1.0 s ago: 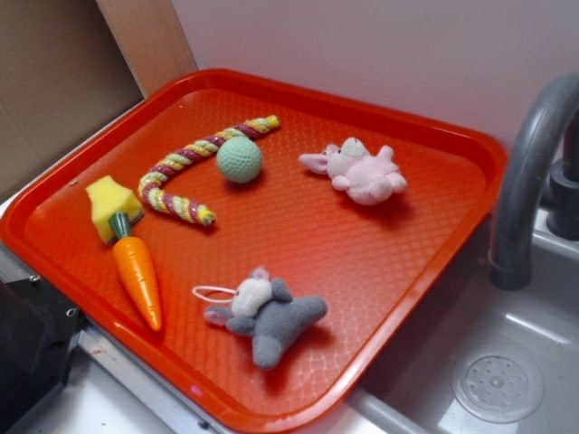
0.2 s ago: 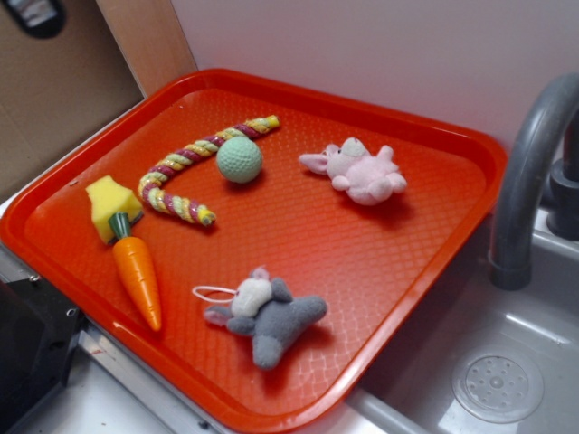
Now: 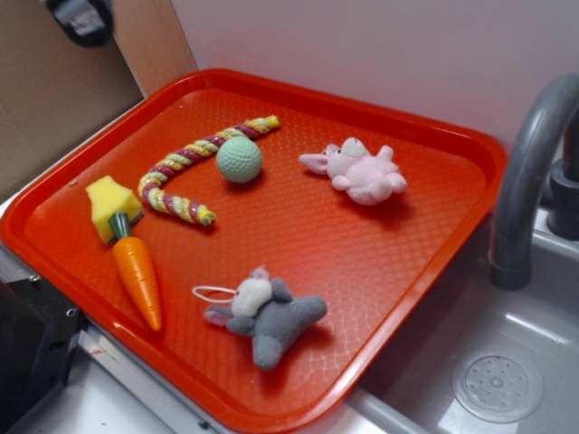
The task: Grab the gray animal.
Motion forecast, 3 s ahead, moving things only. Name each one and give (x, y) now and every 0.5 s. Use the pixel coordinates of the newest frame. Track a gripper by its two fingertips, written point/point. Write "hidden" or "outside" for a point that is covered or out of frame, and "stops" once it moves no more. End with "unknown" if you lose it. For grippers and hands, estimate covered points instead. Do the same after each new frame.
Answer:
gray plush animal: (269, 317) (269, 317) (269, 317) (269, 318) (269, 319) (249, 290) (213, 192)
black robot gripper: outside (152, 213)/(233, 137) (201, 306)/(264, 204) (213, 333)/(276, 254) (231, 351)/(289, 277) (218, 328)/(267, 261) (195, 239)/(217, 176)

